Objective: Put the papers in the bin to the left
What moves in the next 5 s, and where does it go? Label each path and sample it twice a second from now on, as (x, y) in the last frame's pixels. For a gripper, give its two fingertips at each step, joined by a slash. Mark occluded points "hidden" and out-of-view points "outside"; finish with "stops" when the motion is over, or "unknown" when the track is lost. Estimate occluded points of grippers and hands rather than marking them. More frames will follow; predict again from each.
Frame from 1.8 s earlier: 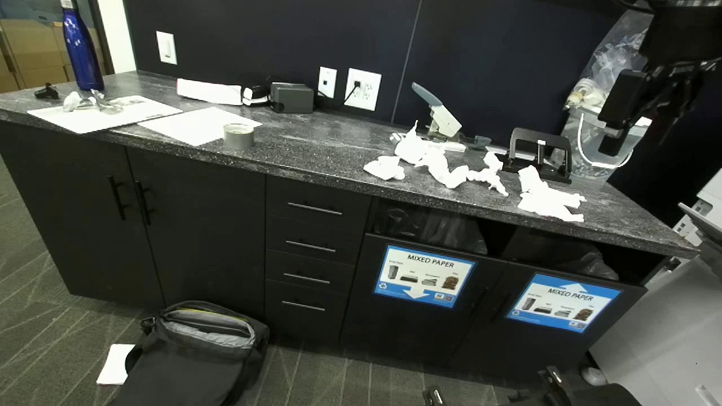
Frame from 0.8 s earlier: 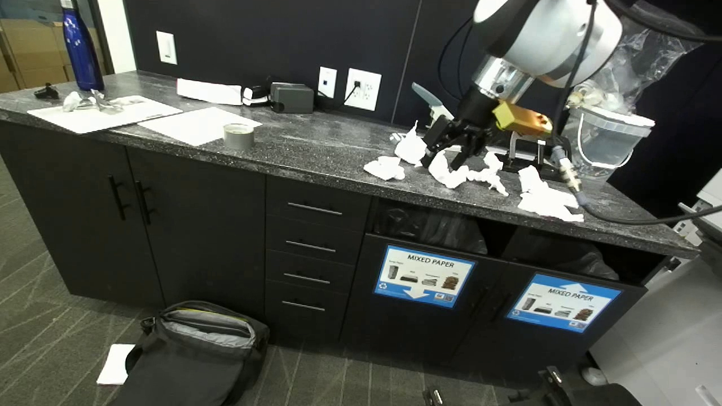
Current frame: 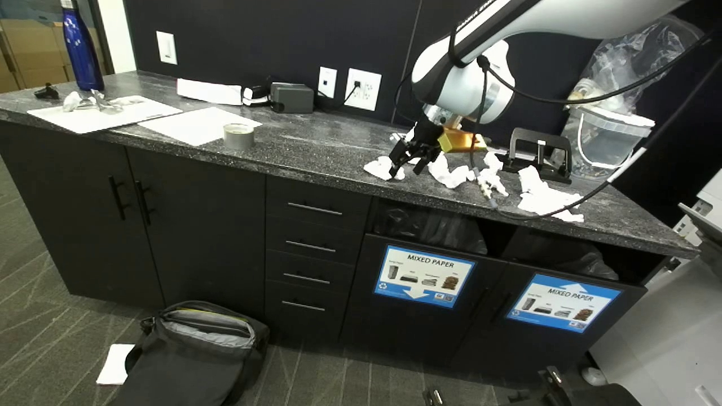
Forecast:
crumpled white paper ball: (385, 168) (385, 168) (386, 168) (386, 169) (389, 177) (400, 211) (405, 245) (407, 242) (409, 232) (410, 222) hidden
gripper: (415, 172)/(392, 175) (402, 172)/(381, 176) (403, 170)/(383, 176) (399, 174)/(388, 177) (399, 185)/(398, 185) (414, 223)/(412, 223) (418, 258)/(417, 259) (418, 257)/(416, 257) (415, 254)/(413, 253) (409, 232)/(407, 232) (416, 227)/(409, 223)

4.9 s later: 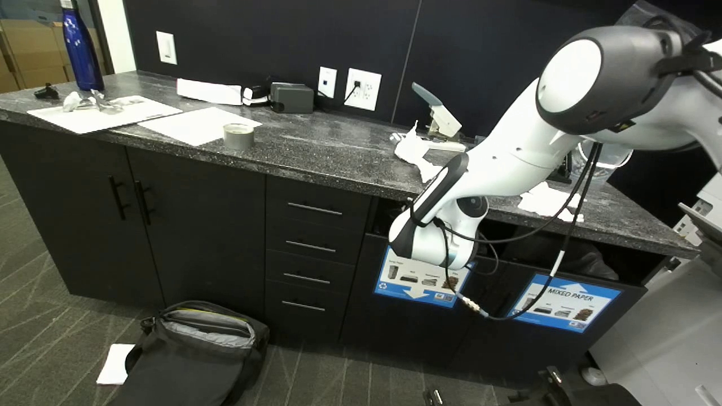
long crumpled white paper: (442, 171) (442, 171) hidden hidden (442, 171) (442, 172) (438, 172) (432, 171) (430, 176) (431, 186) (431, 203)
gripper: (415, 225)/(410, 223) (424, 230)/(405, 221) (419, 237)/(392, 225) (415, 214)/(384, 200) (426, 159)/(398, 139) (446, 174)/(423, 158) (455, 179)/(437, 167) (447, 180)/(440, 175) (441, 184)/(437, 182) (444, 192)/(439, 190) (442, 197)/(437, 195)

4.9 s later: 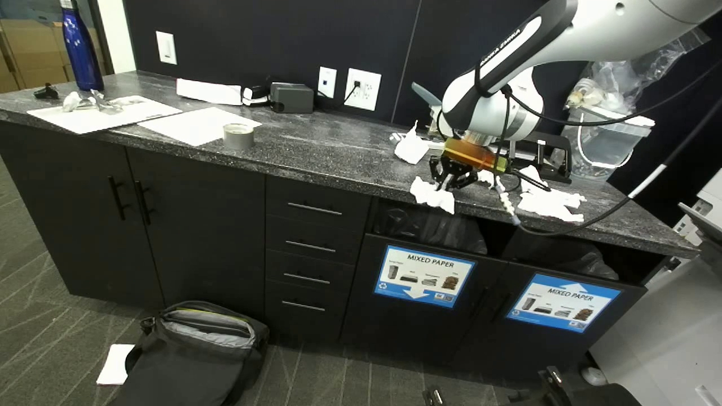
long crumpled white paper: (432, 195) (424, 255) (417, 271) (410, 256) (412, 233) (414, 223) (413, 220) hidden hidden hidden hidden
gripper: (442, 195)/(437, 193) (434, 252)/(428, 250) (428, 259)/(422, 257) (421, 250)/(416, 249) (425, 226)/(420, 225) (424, 222)/(420, 220) (429, 216)/(423, 213) (437, 219)/(417, 212) (438, 221)/(413, 215) (440, 229)/(413, 225) (436, 235)/(409, 232)

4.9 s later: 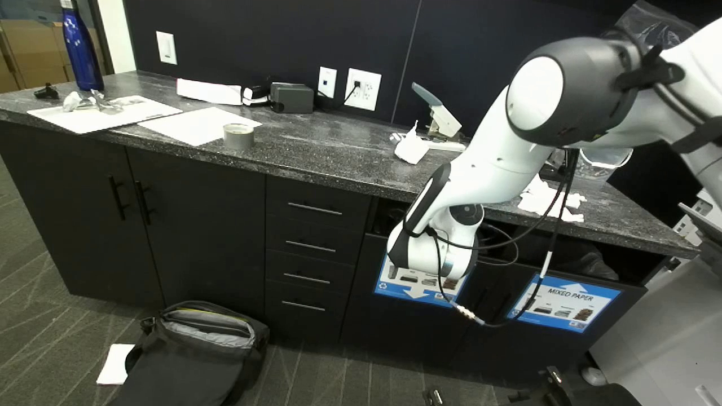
pointed crumpled white paper: (412, 147) (412, 147) (412, 147) (412, 147) (412, 147) (412, 147) hidden hidden hidden (418, 153) (436, 170)
gripper: (437, 234)/(410, 231) (434, 230)/(404, 229) (424, 198)/(393, 194) (449, 160)/(421, 152) (432, 161)/(409, 152) (420, 154)/(398, 145) (410, 151)/(400, 147) (409, 148)/(407, 148) (416, 152)/(413, 152) (418, 159)/(416, 159) (442, 177)/(439, 177)

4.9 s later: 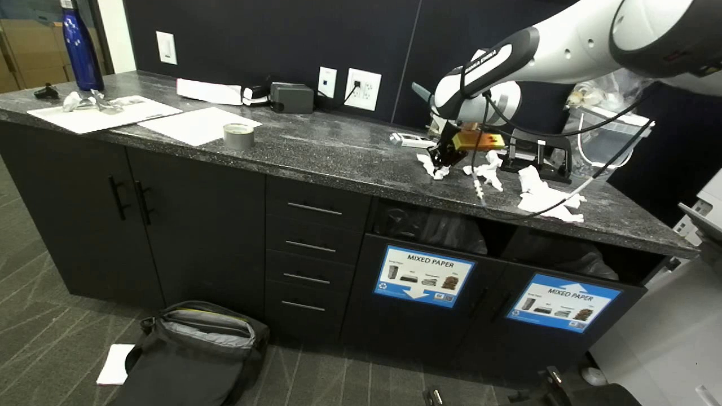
pointed crumpled white paper: (433, 167) (452, 193) (443, 239) (420, 238) (419, 233) (419, 221) (414, 217) hidden hidden hidden hidden
gripper: (438, 174)/(436, 174) (461, 202)/(458, 202) (448, 255)/(445, 255) (418, 250)/(415, 250) (413, 255)/(410, 255) (410, 244)/(408, 244) (406, 227)/(404, 226) (418, 226)/(405, 223) (431, 240)/(405, 236) (443, 237)/(413, 238) (450, 194)/(419, 194)

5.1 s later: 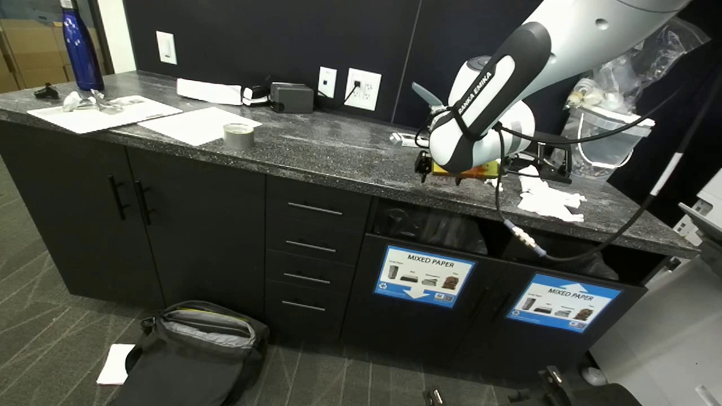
small twisted white paper: (485, 173) (485, 173) (485, 173) (485, 173) (485, 173) (488, 171) (490, 170) (491, 171) (481, 177) (470, 186) (465, 193)
gripper: (455, 181)/(423, 180) (473, 152)/(443, 148) (485, 162)/(457, 158) (491, 162)/(463, 157) (491, 168)/(464, 164) (496, 174)/(469, 169) (492, 175)/(479, 173) (489, 178)/(483, 178) (480, 186)/(474, 186) (466, 197)/(460, 197) (457, 212)/(450, 212)

